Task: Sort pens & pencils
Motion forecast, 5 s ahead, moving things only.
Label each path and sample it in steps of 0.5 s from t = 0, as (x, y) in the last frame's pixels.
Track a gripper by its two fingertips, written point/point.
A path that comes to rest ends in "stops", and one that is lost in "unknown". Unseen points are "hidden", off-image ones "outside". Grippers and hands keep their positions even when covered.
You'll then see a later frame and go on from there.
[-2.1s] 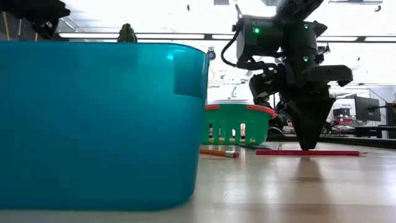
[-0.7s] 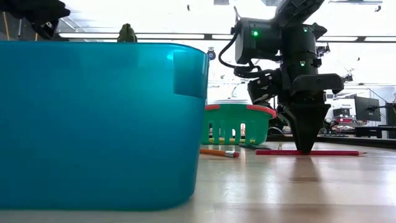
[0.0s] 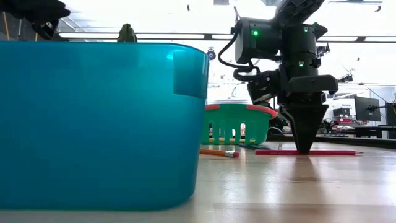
red pencil: (309, 152) (306, 152) (305, 151) (268, 119) (237, 90) (217, 74) (187, 40) (180, 11) (182, 3) (183, 2) hidden
robot's left gripper: outside outside outside (66, 0)/outside outside outside outside outside outside stops
robot's right gripper: (303, 155)/(301, 154) (302, 155)/(300, 155) (302, 155)/(302, 155) (260, 121)/(260, 121) (225, 83)/(225, 83) (207, 72)/(207, 72) (181, 37)/(181, 38) outside outside outside outside

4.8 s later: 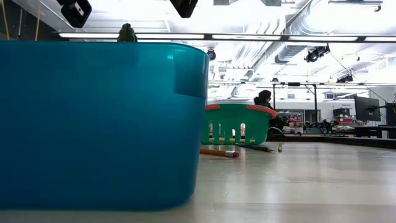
robot's left gripper: outside outside outside outside (100, 5)/outside (119, 28)/(115, 23) (119, 50)/(114, 45) (119, 53)/(114, 49) (140, 70)/(136, 66) (164, 82)/(159, 80) (173, 96)/(168, 95)
robot's right gripper: outside (178, 54)/(180, 60) (217, 92)/(221, 95) (208, 99)/(213, 103) (203, 100)/(207, 104) (212, 99)/(216, 103) (214, 108)/(218, 112) (200, 96)/(204, 101) (199, 26)/(202, 32) (200, 14)/(203, 21) outside

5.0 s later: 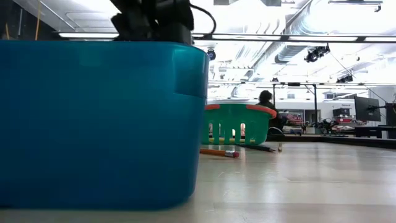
robot's left gripper: (173, 96)/(168, 95) (182, 112)/(178, 112) (188, 117)/(183, 117) (181, 123)/(175, 124) (184, 124)/(178, 125) (184, 124)/(173, 125) (179, 130)/(170, 131) (194, 124)/(186, 125) (199, 125)/(192, 126) stops

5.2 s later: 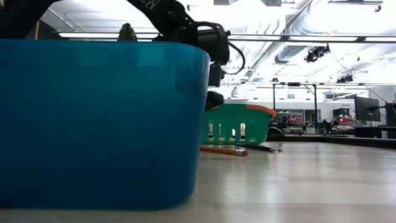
orange pencil with eraser: (205, 149) (206, 149) (207, 149) (204, 149) (202, 138) (199, 124) (197, 116) hidden hidden hidden hidden
robot's left gripper: (195, 131)/(187, 131) (193, 137)/(185, 138) (192, 137)/(185, 138) (188, 138)/(183, 138) (185, 138)/(184, 138) (185, 126)/(184, 126) (172, 95)/(171, 95) (140, 75)/(139, 74) (112, 52)/(110, 51) (82, 36)/(80, 34) (59, 26)/(56, 23)

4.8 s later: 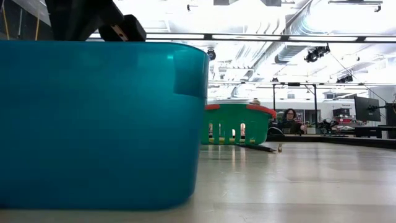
robot's left gripper: (64, 28)/(61, 26) (57, 26)/(50, 20) (86, 30)/(66, 15) outside outside outside outside outside outside stops
robot's right gripper: outside outside outside outside outside outside (272, 24)/(274, 31) (264, 60)/(268, 66) (271, 93)/(278, 96) (275, 113)/(283, 115) (273, 113)/(282, 115)

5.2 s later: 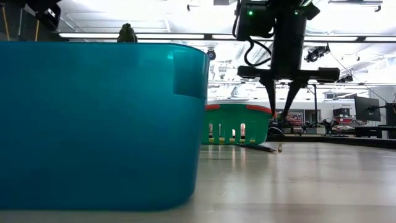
robot's right gripper: (275, 116)/(283, 117) (280, 118)/(289, 119) (276, 128)/(284, 129) (274, 140)/(283, 140) (275, 139)/(283, 140) (274, 139)/(282, 139) (275, 140)/(283, 140) (276, 146)/(285, 146) (279, 148)/(288, 148) (282, 148)/(290, 148) (283, 148)/(286, 148)

